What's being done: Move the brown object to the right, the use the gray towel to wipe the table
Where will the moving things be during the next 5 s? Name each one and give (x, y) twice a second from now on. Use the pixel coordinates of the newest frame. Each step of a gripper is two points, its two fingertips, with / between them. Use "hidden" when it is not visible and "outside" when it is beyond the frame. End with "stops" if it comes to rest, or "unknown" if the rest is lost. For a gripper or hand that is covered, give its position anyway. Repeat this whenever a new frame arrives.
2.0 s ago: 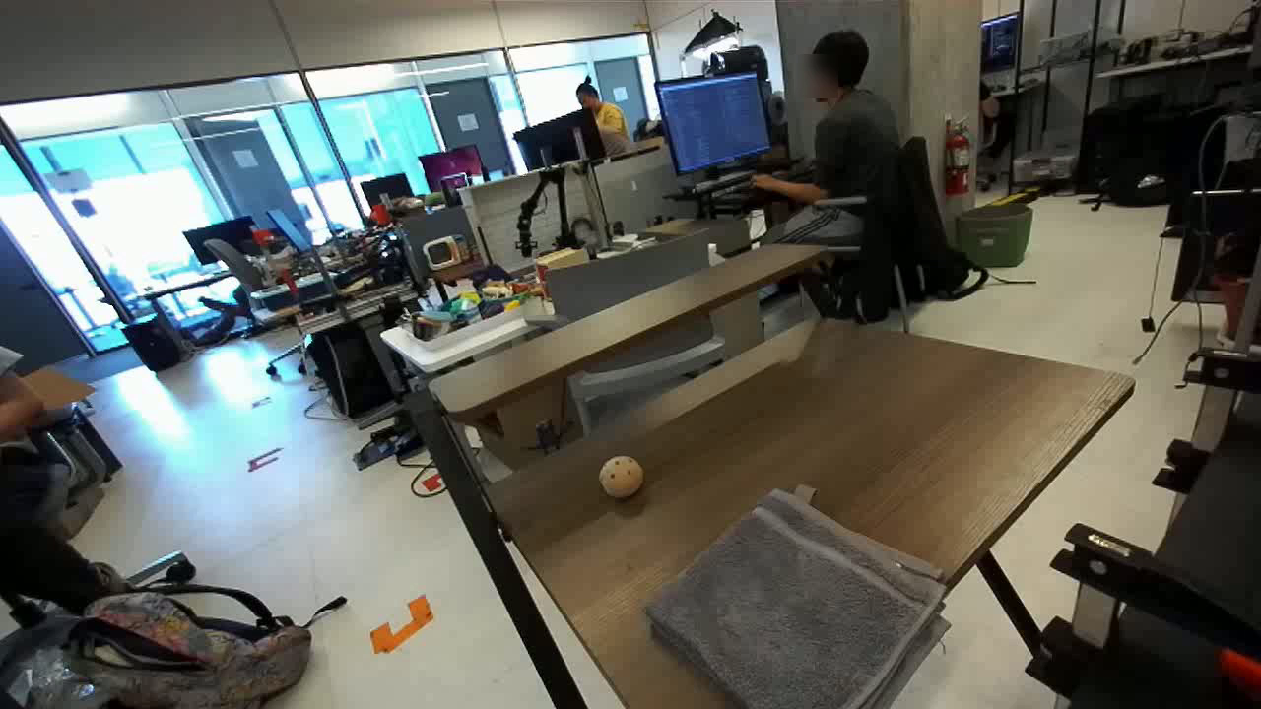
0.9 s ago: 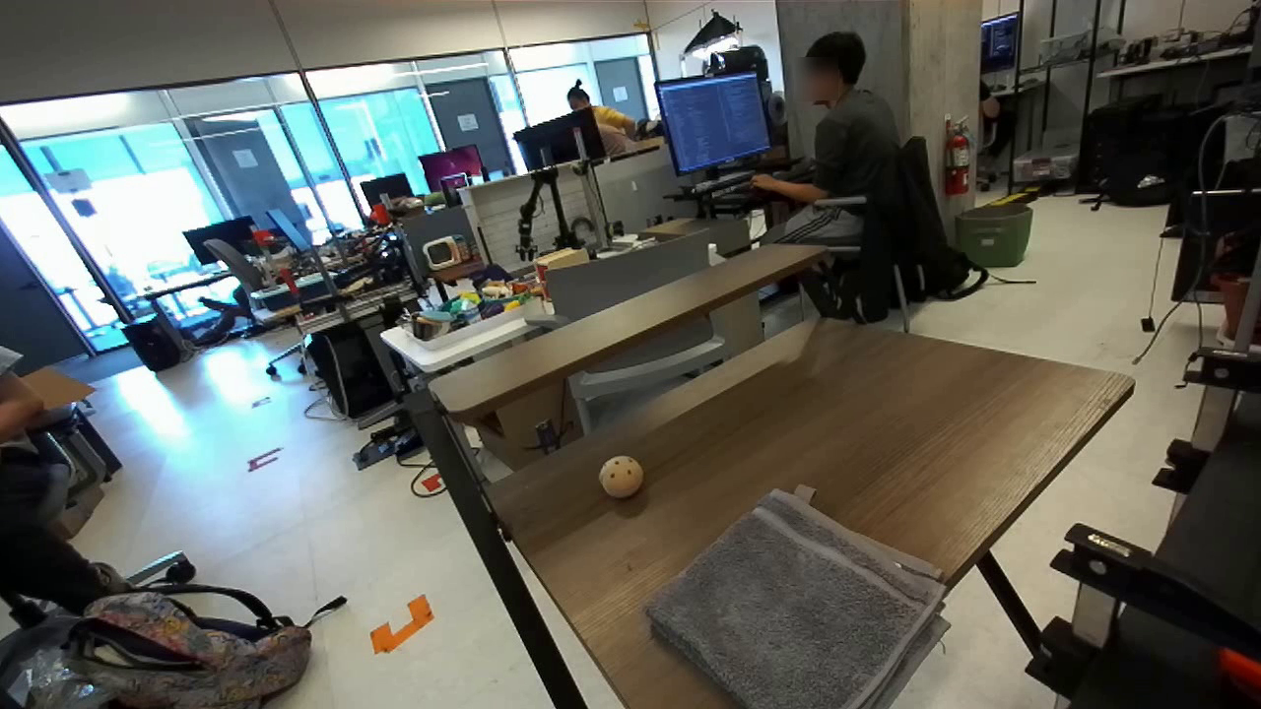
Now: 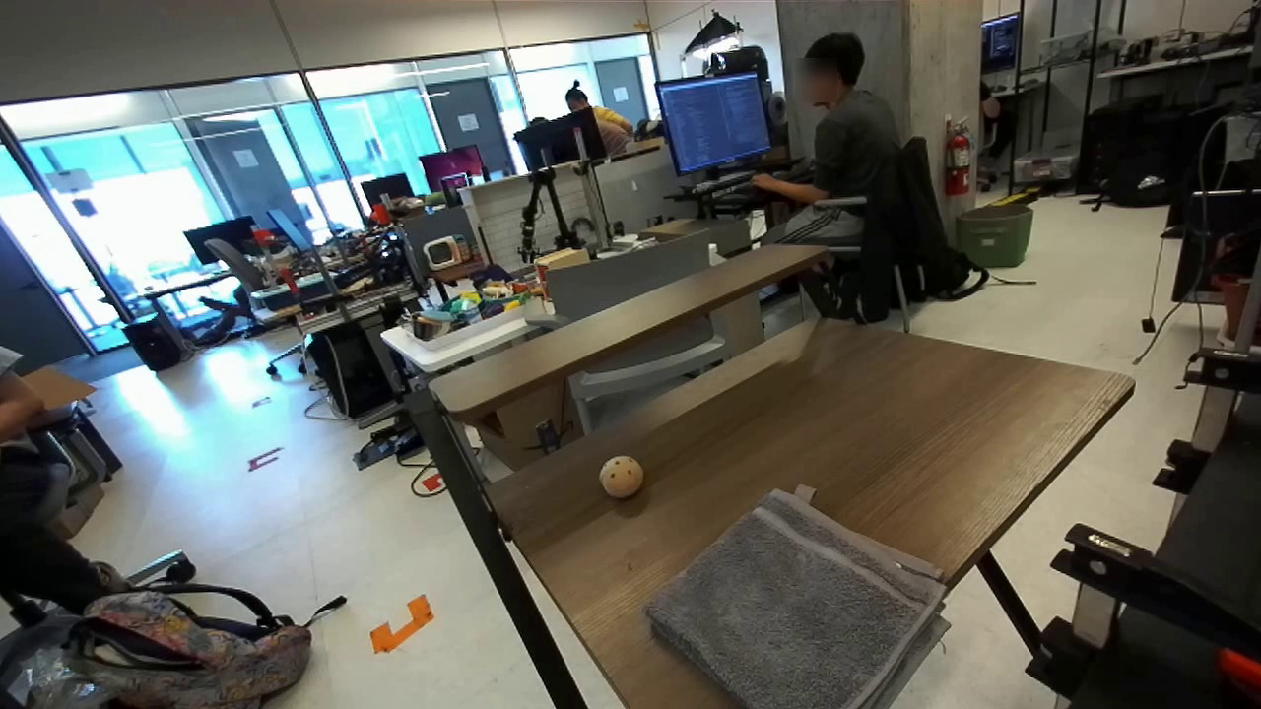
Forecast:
gripper: outside (904, 14)/(814, 19) (852, 38)/(760, 36) (721, 193)/(632, 183) (714, 254)/(631, 250) (723, 293)/(640, 294) (716, 367)/(635, 377) (719, 421)/(643, 432) (677, 446)/(602, 450) (648, 464)/(576, 464) (627, 463)/(597, 463)

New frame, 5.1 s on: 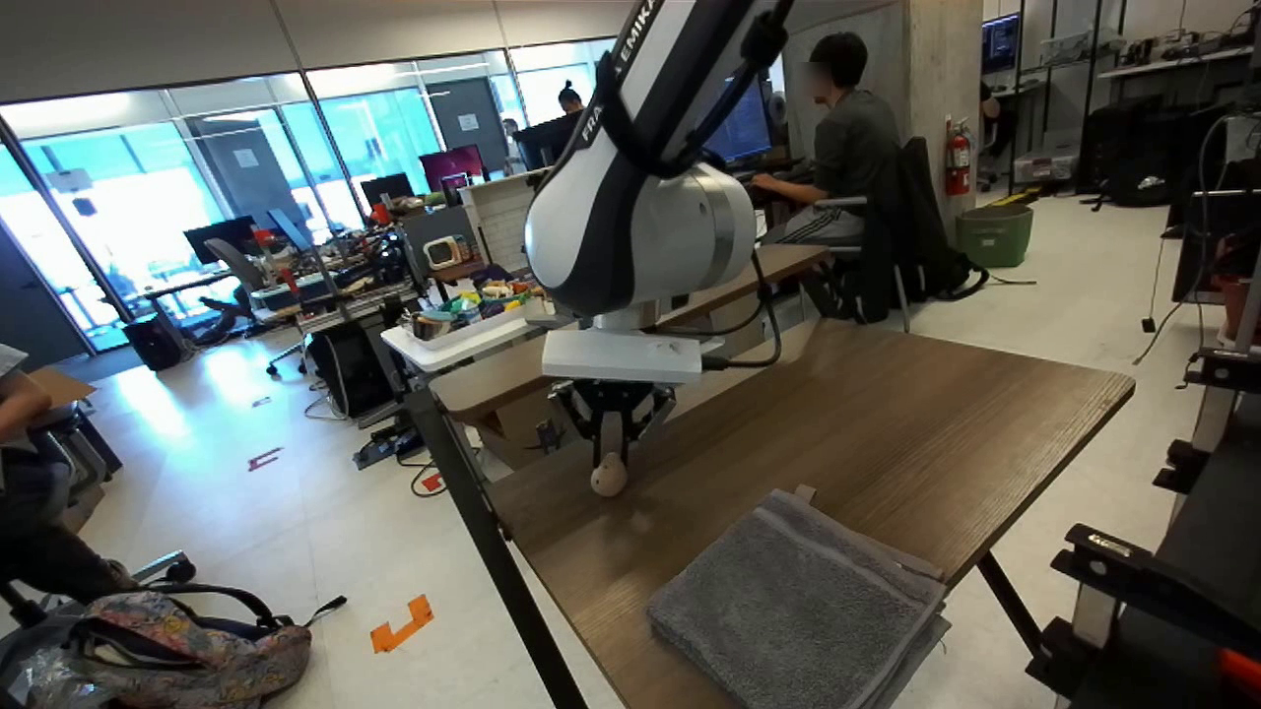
brown plush ball: (609, 475) (630, 420) (735, 284) (859, 298) (870, 339) (853, 349) (849, 351) (849, 351) (849, 351) hidden hidden
gray folded towel: (798, 609) (798, 609) (798, 609) (798, 609) (798, 609) (798, 609) (798, 609) (798, 609) (798, 609) (796, 611) (772, 644)
gripper: (624, 462)/(600, 462) (631, 410)/(628, 410) (738, 274)/(736, 274) (859, 282)/(856, 283) (888, 323)/(884, 324) (818, 341)/(781, 344) (744, 297)/(673, 296) (831, 300)/(737, 330) (904, 397)/(810, 446) (889, 535)/(805, 581) (863, 583)/(777, 639)

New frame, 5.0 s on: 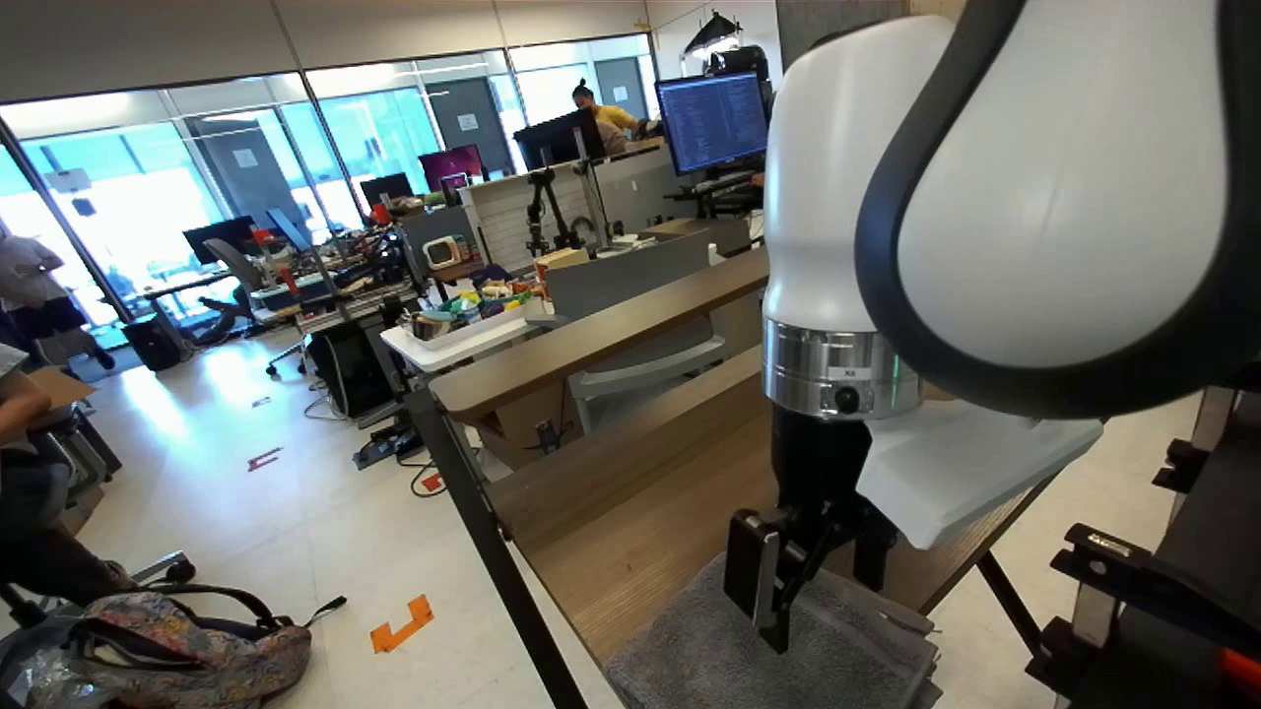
gray folded towel: (772, 644) (772, 644) (772, 644) (767, 636) (759, 622) (759, 622) (759, 622) (753, 625) (727, 636) (711, 644) (711, 644)
gripper: (863, 583)/(777, 639) (785, 524)/(693, 571) (809, 559)/(725, 604) (821, 563)/(740, 606) (775, 370)/(706, 388) (789, 347)/(713, 374) (837, 414)/(752, 468) (884, 541)/(797, 616) (826, 644)/(726, 695) (805, 638)/(702, 682) (806, 638)/(703, 682)

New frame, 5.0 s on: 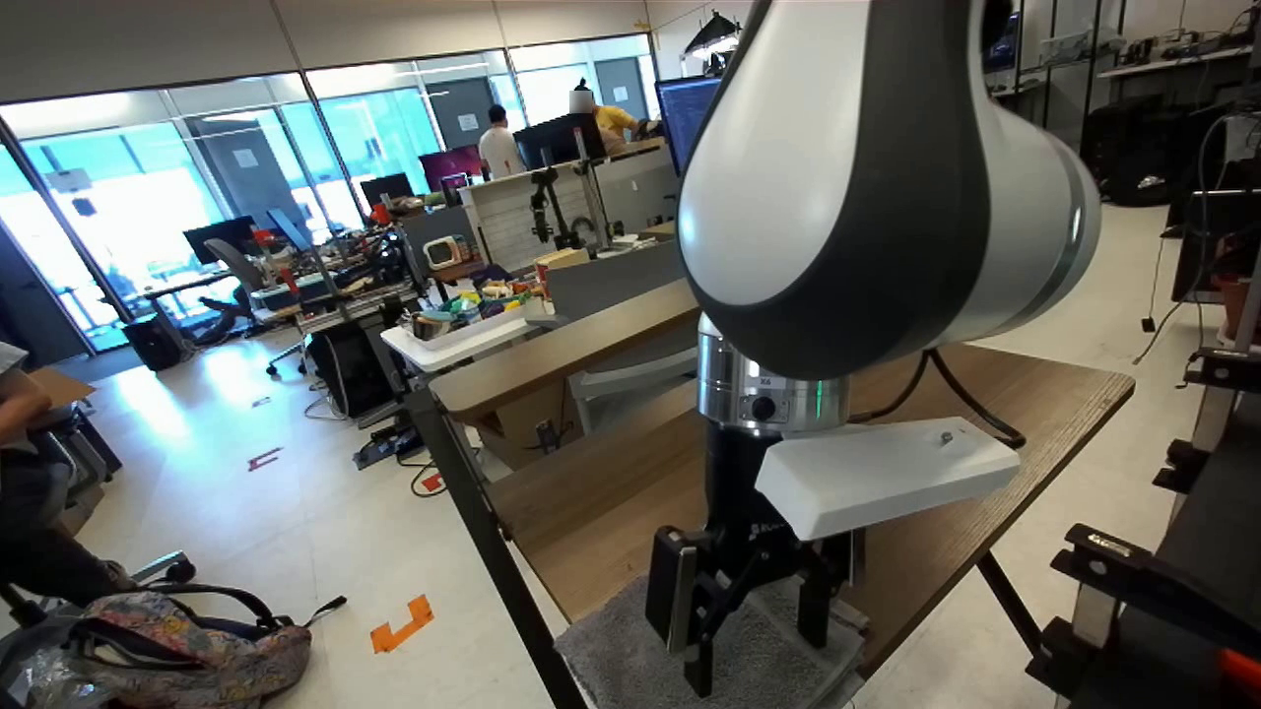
gray folded towel: (711, 644) (713, 643) (722, 630) (741, 575) (766, 457) (735, 440) (671, 489) (683, 487) (773, 479) (848, 541) (898, 574)
gripper: (806, 638)/(703, 682) (728, 589)/(625, 619) (757, 622)/(662, 655) (767, 559)/(679, 577) (795, 447)/(725, 446) (774, 436)/(708, 428) (682, 504)/(608, 494) (702, 482)/(630, 474) (805, 457)/(733, 461) (869, 533)/(790, 558) (904, 556)/(833, 604)

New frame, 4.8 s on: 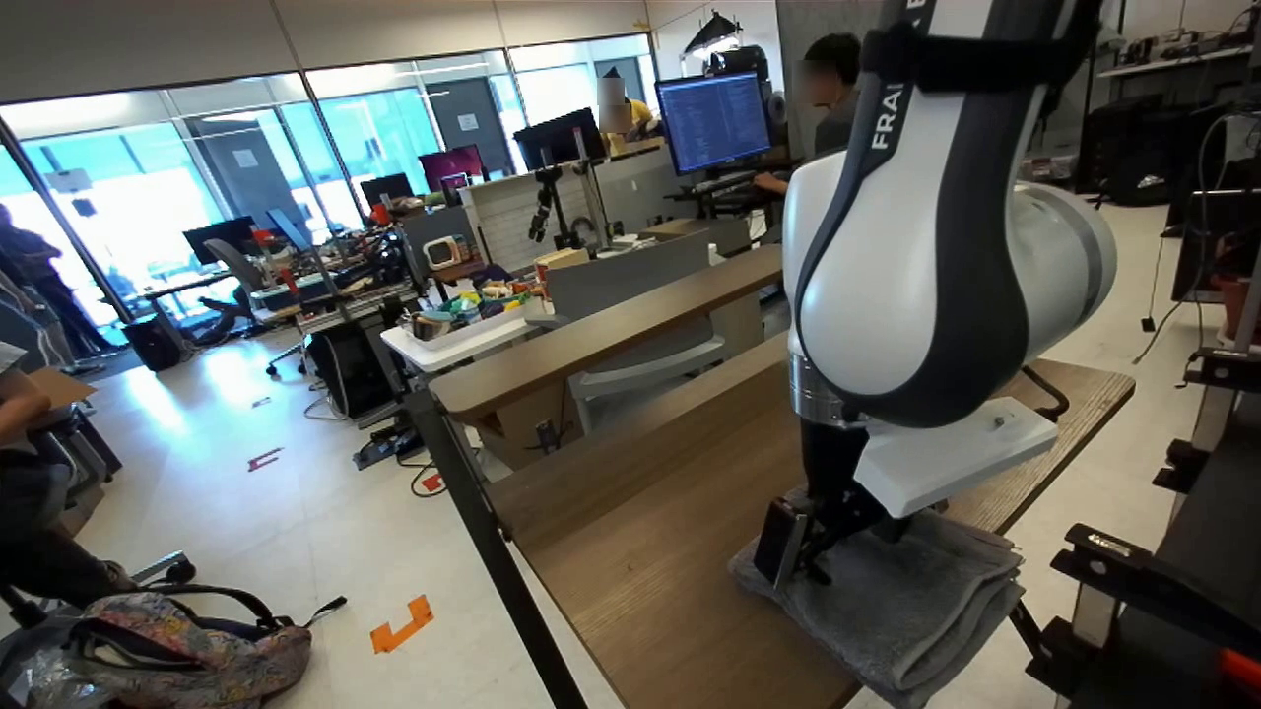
gray folded towel: (883, 591) (927, 537) (978, 453) (987, 416) (907, 455) (827, 560) (761, 523) (730, 472) (710, 431) (648, 471) (638, 473)
gripper: (892, 565)/(816, 606) (942, 510)/(870, 553) (1003, 435)/(926, 463) (1009, 414)/(929, 429) (935, 449)/(856, 455) (849, 555)/(760, 568) (778, 525)/(696, 532) (779, 409)/(715, 397) (737, 402)/(677, 383) (660, 457)/(595, 443) (662, 451)/(597, 443)

